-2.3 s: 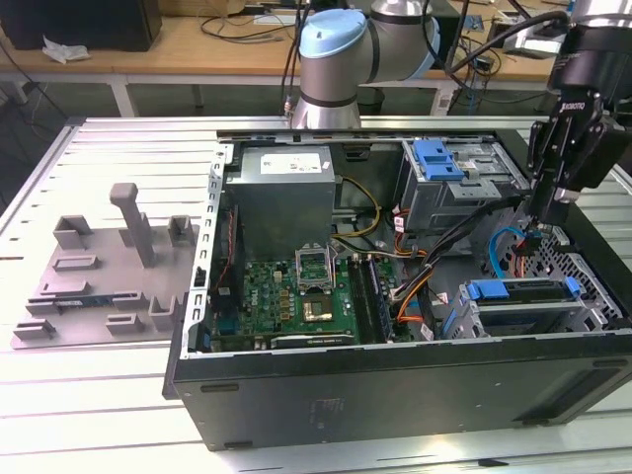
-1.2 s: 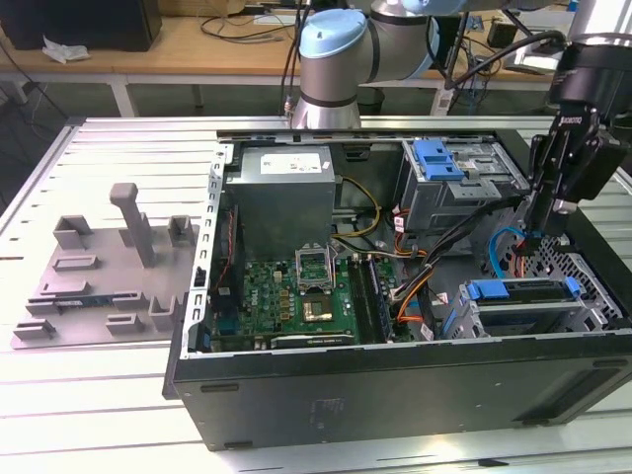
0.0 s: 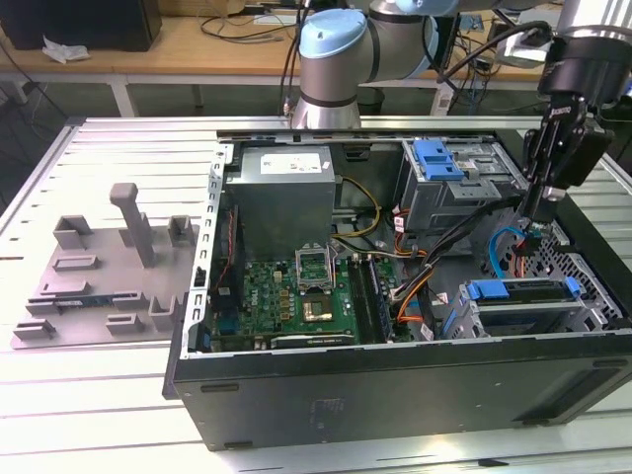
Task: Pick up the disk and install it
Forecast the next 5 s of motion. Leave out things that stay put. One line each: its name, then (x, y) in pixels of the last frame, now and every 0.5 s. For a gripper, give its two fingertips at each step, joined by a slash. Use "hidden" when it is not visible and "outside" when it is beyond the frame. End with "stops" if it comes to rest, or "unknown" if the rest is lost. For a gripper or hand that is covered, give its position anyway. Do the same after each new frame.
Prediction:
black SATA power connector: (527, 246) (527, 246) (527, 246) (527, 246) (527, 246) (527, 246) (525, 246) (527, 246) (537, 246) (539, 248) (540, 251)
gripper: (530, 217)/(539, 221) (530, 217)/(539, 220) (531, 220)/(540, 223) (533, 222)/(543, 225) (535, 223)/(544, 227) (535, 225)/(544, 229) (537, 227)/(539, 228) (536, 226)/(538, 227) (545, 240)/(547, 242) (548, 248)/(551, 250) (550, 254)/(553, 257)

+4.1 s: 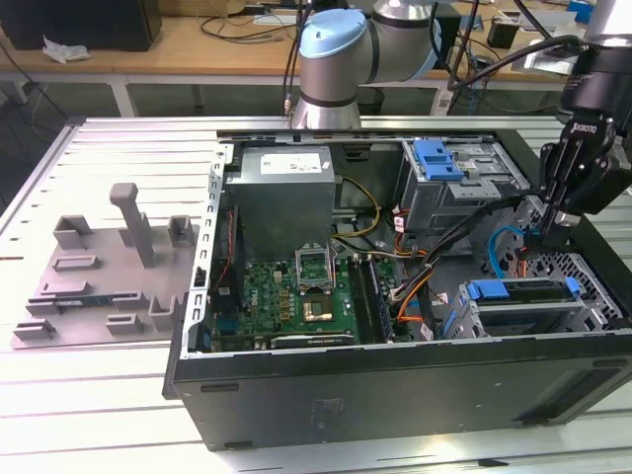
black SATA power connector: (539, 246) (539, 249) (540, 252) (540, 254) (540, 256) (541, 255) (542, 254) (542, 255) stops
gripper: (545, 241)/(548, 243) (548, 249)/(551, 252) (550, 255)/(553, 258) (548, 255)/(551, 258) (546, 253)/(549, 256) (546, 251)/(549, 254) (549, 248)/(552, 251) (548, 249)/(551, 253) (546, 251)/(549, 255) (545, 253)/(548, 257) (544, 256)/(547, 260)

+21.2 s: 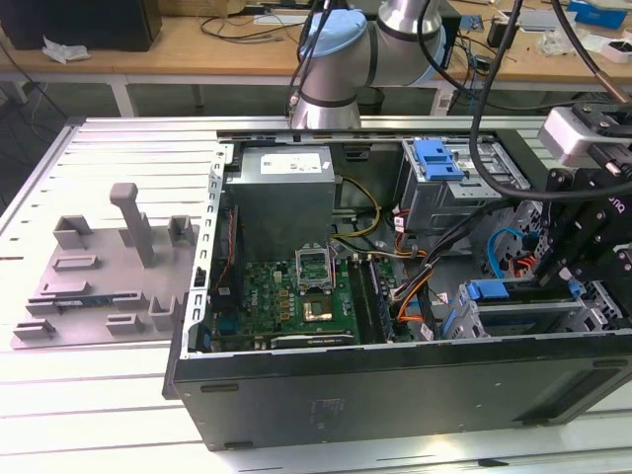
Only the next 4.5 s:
gripper: (542, 272)/(548, 282) (546, 265)/(553, 276) (553, 256)/(560, 267) (559, 244)/(566, 255) (559, 244)/(566, 255) (559, 244)/(566, 255) (558, 243)/(566, 254) (556, 240)/(564, 251) (555, 234)/(563, 244) (553, 228)/(560, 238)

